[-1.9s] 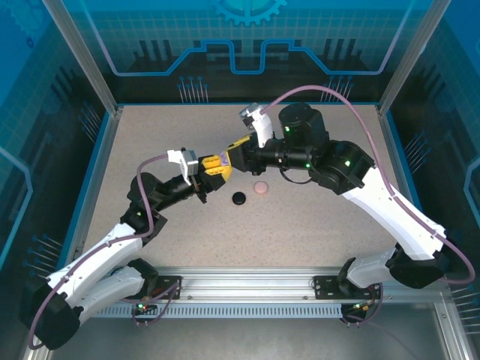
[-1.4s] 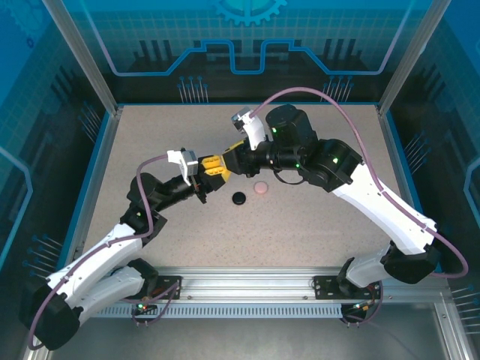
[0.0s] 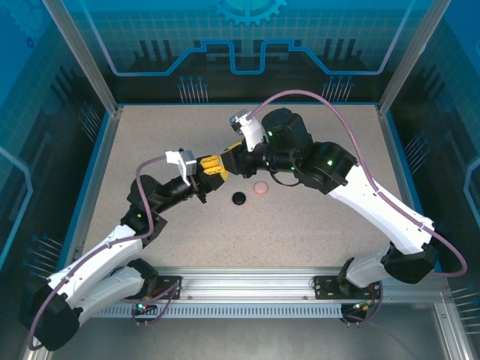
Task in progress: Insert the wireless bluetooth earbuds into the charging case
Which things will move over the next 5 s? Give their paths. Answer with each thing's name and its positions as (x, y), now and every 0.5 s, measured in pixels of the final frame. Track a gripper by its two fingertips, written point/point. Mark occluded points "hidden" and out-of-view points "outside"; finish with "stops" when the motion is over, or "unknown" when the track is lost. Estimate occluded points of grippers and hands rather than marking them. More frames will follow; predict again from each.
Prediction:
robot's right gripper: (221, 157)/(226, 153) (220, 152)/(225, 148) (217, 151)/(222, 147) (217, 152)/(222, 148) (216, 153)/(221, 149) (217, 153)/(222, 149) (216, 154)/(223, 149) (223, 155)/(231, 149) (231, 162)/(255, 146) (222, 169)/(245, 154) (223, 167)/(248, 153)

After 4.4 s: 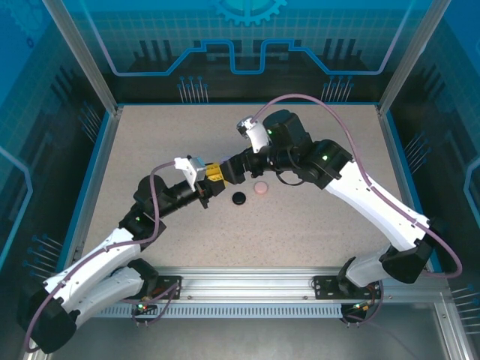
purple earbud charging case: (227, 166) hidden hidden hidden (228, 165) (228, 166) (227, 168) (229, 185) (220, 200) (217, 203) (218, 205)
robot's left gripper: (226, 169)/(229, 173) (227, 169)/(230, 173) (227, 170)/(230, 173) (227, 168)/(230, 172) (228, 168)/(231, 172) (228, 167)/(231, 171) (229, 168)/(232, 172) (232, 179)/(235, 182) (219, 201)/(223, 201) (215, 208)/(218, 207) (212, 210)/(220, 207)
robot's right gripper: (223, 168)/(245, 154) (222, 166)/(246, 153) (224, 167)/(248, 154) (237, 160)/(257, 150) (225, 165)/(239, 158) (224, 164)/(233, 158) (230, 167)/(239, 160) (267, 165)/(292, 162) (290, 176)/(316, 178) (292, 176)/(318, 180) (293, 177)/(319, 180)

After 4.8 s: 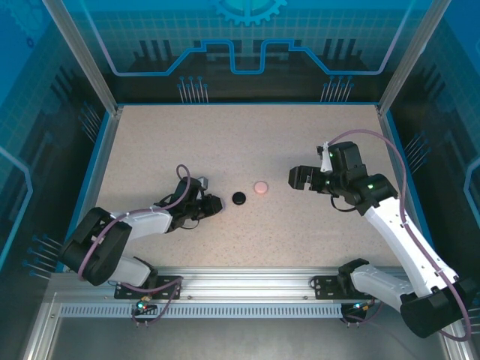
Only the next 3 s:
robot's left gripper: (217, 206)/(220, 205) (202, 207)/(217, 202) (185, 191)/(206, 186) (166, 166)/(192, 163) (157, 169)/(183, 167) (163, 171)/(188, 174) (157, 164)/(182, 165)
robot's right gripper: (293, 177)/(319, 180) (295, 176)/(321, 179) (303, 172)/(331, 175) (318, 180)/(346, 178) (313, 179)/(340, 177) (309, 174)/(334, 170) (310, 169)/(335, 165)

